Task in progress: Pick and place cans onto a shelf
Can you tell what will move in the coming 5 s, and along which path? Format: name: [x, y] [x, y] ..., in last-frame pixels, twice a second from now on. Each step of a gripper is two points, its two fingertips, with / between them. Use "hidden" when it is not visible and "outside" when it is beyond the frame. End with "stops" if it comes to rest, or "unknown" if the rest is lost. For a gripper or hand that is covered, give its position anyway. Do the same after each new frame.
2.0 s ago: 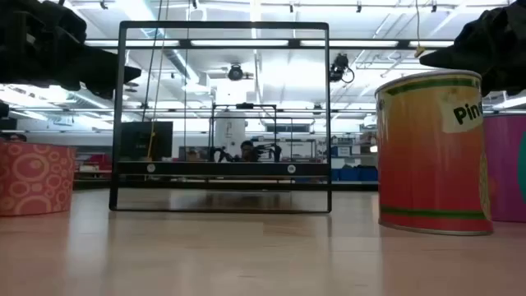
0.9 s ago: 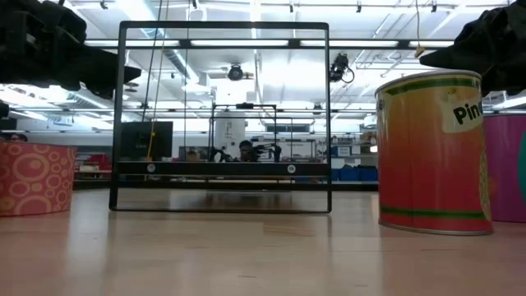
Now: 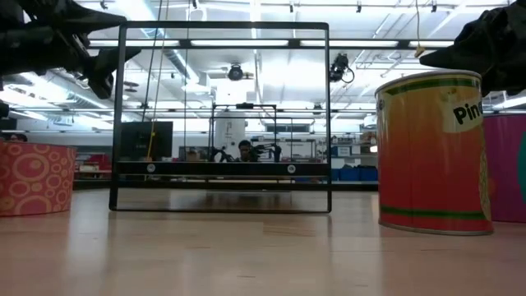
robot's left gripper: [140, 49]/[126, 21] outside outside outside outside outside outside outside outside/[1, 45] [16, 78]/[19, 47] outside
robot's right gripper: [418, 64]/[403, 92] [410, 55]/[401, 85] outside/[406, 23] outside/[383, 18] outside/[371, 2] outside/[367, 2] stops

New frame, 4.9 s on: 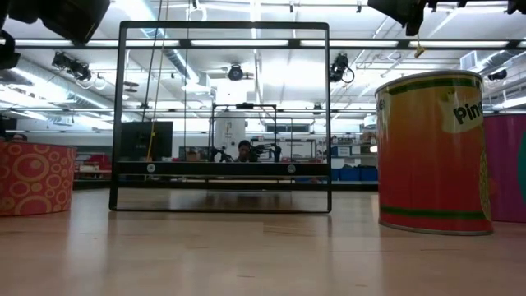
small orange and white can: hidden hidden hidden hidden hidden hidden [0, 69] [79, 64] [199, 97] [236, 119] [251, 136]
robot's left gripper: outside outside outside outside outside outside outside [57, 63]/[93, 41] [194, 101]/[222, 79] [239, 140]/[265, 128] [254, 156]/[281, 146]
robot's right gripper: outside/[367, 3] outside/[366, 5] outside/[366, 6] outside/[367, 5] outside/[367, 3] outside/[367, 3] outside/[367, 3] outside/[363, 9] outside/[357, 29] [362, 40]/[365, 63] [361, 37]/[365, 62]

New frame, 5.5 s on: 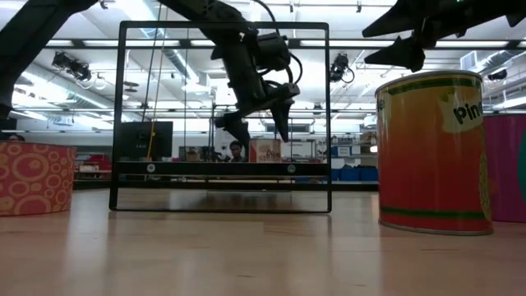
robot's left gripper: [253, 153]/[286, 141] [258, 121]/[277, 115] [262, 123]/[257, 138] [269, 132]/[269, 151] [269, 128]/[276, 147] [256, 106]/[266, 103] [210, 39]/[222, 18] [99, 37]/[121, 2] outside outside outside
robot's right gripper: [361, 36]/[364, 62] [361, 29]/[363, 57] [361, 23]/[362, 52] [359, 18]/[361, 48] [359, 15]/[361, 47] [362, 10]/[361, 44] [364, 5]/[362, 41] [364, 0]/[361, 37] [364, 1]/[361, 38] [363, 3]/[358, 41] [361, 1]/[357, 39]

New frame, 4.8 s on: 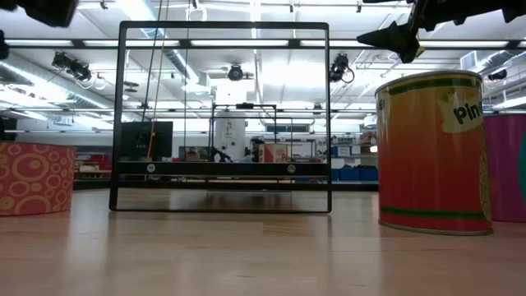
pink can with circle pattern: [30, 178] [30, 178] [30, 178] [26, 166] [54, 141] [151, 111] [238, 108] [260, 135] [266, 150] stops
robot's left gripper: outside outside [1, 187]/[7, 184] [10, 186]/[18, 186] [24, 133]/[49, 132] [154, 123]/[186, 105] [236, 118]/[260, 97] [249, 148]/[272, 133] [257, 151]/[284, 132] [254, 115]/[270, 103] [241, 133]/[245, 136]
robot's right gripper: [361, 2]/[357, 40] outside/[356, 38] outside/[355, 31] outside/[355, 31] outside/[355, 31] outside/[354, 29] outside/[354, 29] stops

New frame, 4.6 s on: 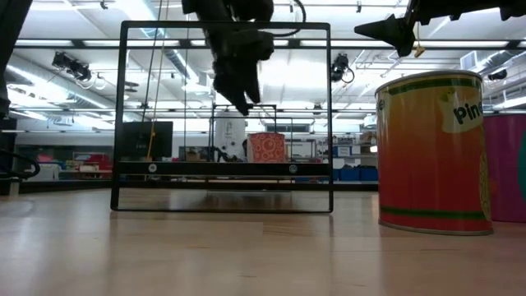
pink can with circle pattern: [266, 150] [267, 150] [279, 151] [279, 151] [279, 152] [279, 152] [279, 152] [278, 152] [276, 150] [273, 149] [269, 150]
robot's left gripper: [247, 115]/[258, 103] [241, 137]/[247, 143] [234, 142]/[254, 147] [266, 123]/[274, 134] [266, 128]/[275, 145] [242, 134]/[250, 148] [274, 129]/[291, 133] [278, 139]/[284, 141] [274, 143]/[275, 143] [275, 130]/[275, 130] [277, 124]/[278, 124]

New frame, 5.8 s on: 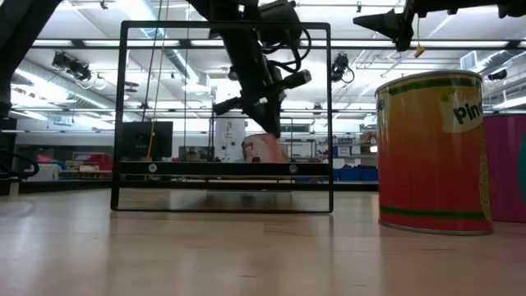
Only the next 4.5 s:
pink can with circle pattern: [263, 150] [265, 153] [265, 153] [265, 153] [265, 153] [265, 153] [265, 153] [268, 153] [272, 153] [276, 153]
robot's left gripper: [276, 137]/[279, 136] [266, 127]/[285, 122] [245, 118]/[254, 118] [242, 125]/[247, 126] [236, 129]/[240, 129] [239, 136]/[245, 136] [239, 141]/[245, 142] [248, 143]/[253, 144] [251, 143]/[257, 143] [241, 143]/[247, 144]
robot's right gripper: outside/[353, 21] outside/[354, 31] [339, 28]/[340, 61] [322, 48]/[328, 77] [312, 65]/[321, 84] [302, 107]/[310, 117] [285, 130]/[297, 136] [283, 145]/[296, 147] [292, 152]/[305, 149] [296, 141]/[305, 143]

